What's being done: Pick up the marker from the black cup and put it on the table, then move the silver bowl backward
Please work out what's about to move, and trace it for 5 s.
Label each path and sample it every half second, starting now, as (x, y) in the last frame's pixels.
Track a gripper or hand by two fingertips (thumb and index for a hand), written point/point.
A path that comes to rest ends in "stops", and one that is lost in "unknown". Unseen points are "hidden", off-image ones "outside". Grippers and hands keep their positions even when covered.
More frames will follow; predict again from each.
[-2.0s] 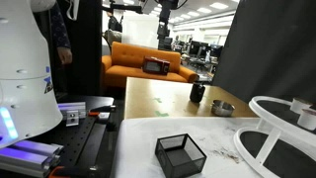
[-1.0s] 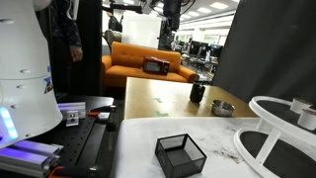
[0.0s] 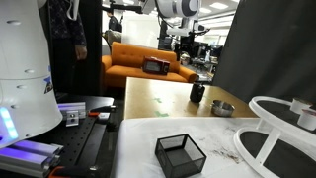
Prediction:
gripper: (190, 64)/(179, 61) (193, 65)/(181, 62) (198, 71)/(185, 66) (201, 75)/(188, 70) (204, 78)/(191, 74) (206, 81)/(193, 77) (206, 81)/(193, 77) (209, 83)/(196, 79) (209, 87)/(196, 82) (208, 87)/(198, 83) (205, 86)/(201, 85)

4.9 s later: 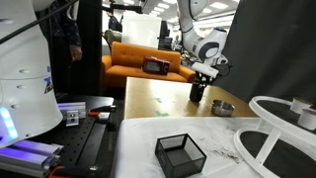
black and white marker: (198, 90) (198, 90) (201, 85) (204, 80) (204, 79) (195, 93) (187, 106) (186, 109) (184, 111) stops
gripper: (206, 87)/(200, 85) (204, 86)/(202, 84) (206, 82)/(204, 81) (210, 74)/(207, 73) (214, 72)/(211, 72) (211, 89)/(208, 87) (196, 108)/(195, 105) (191, 110)/(189, 106) (195, 108)/(188, 100) (197, 101)/(187, 93) (203, 90)/(191, 84)

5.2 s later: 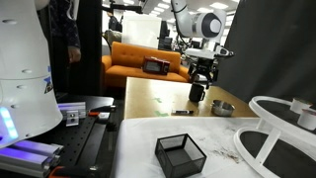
gripper: (207, 89)/(192, 84) (214, 89)/(197, 86) (214, 90)/(197, 87) (216, 89)/(199, 86) (226, 85)/(210, 85) (229, 90)/(217, 92) (226, 95)/(215, 97) (224, 99)/(213, 101) (223, 101)/(213, 103) (221, 103)/(211, 104) (218, 107)/(212, 107)

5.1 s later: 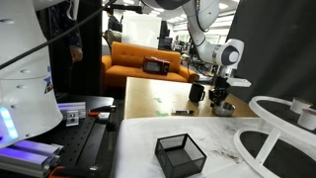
silver bowl: (224, 108) (225, 104) (226, 100) (224, 101) (218, 109) (213, 110) (209, 111) (203, 108) (197, 104) (192, 100) (181, 96)
human hand: (73, 61)/(78, 61) (72, 61)/(77, 61) (71, 61)/(76, 61) (66, 62)/(72, 62) (60, 62)/(66, 62) (61, 62)/(66, 62) stops
gripper: (217, 107)/(212, 107) (217, 106)/(214, 106) (220, 98)/(217, 98) (217, 98)/(214, 98) (207, 107)/(203, 106) (199, 109)/(195, 109) (199, 109)/(195, 109) (194, 106)/(190, 106) (186, 105)/(182, 105) (181, 99)/(176, 99) (172, 91)/(168, 92)

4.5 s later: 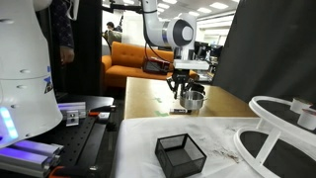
silver bowl: (192, 100) (180, 96) (170, 93) (165, 94) (165, 98) (166, 99) stops
human hand: (63, 63)/(68, 63) (62, 64)/(68, 63) (61, 64)/(67, 63) (60, 63)/(66, 63) (61, 63)/(67, 63) (62, 64)/(68, 63) (63, 64)/(68, 63) (65, 64)/(71, 63) (68, 64)/(73, 63) (71, 65)/(76, 64) (74, 66)/(79, 65)
gripper: (181, 98)/(176, 98) (171, 91)/(167, 92) (159, 92)/(155, 93) (157, 96)/(153, 98) (159, 99)/(156, 100) (164, 97)/(159, 100) (164, 97)/(159, 100) (164, 96)/(158, 100) (166, 90)/(158, 95) (175, 83)/(165, 88) (183, 74)/(171, 77)

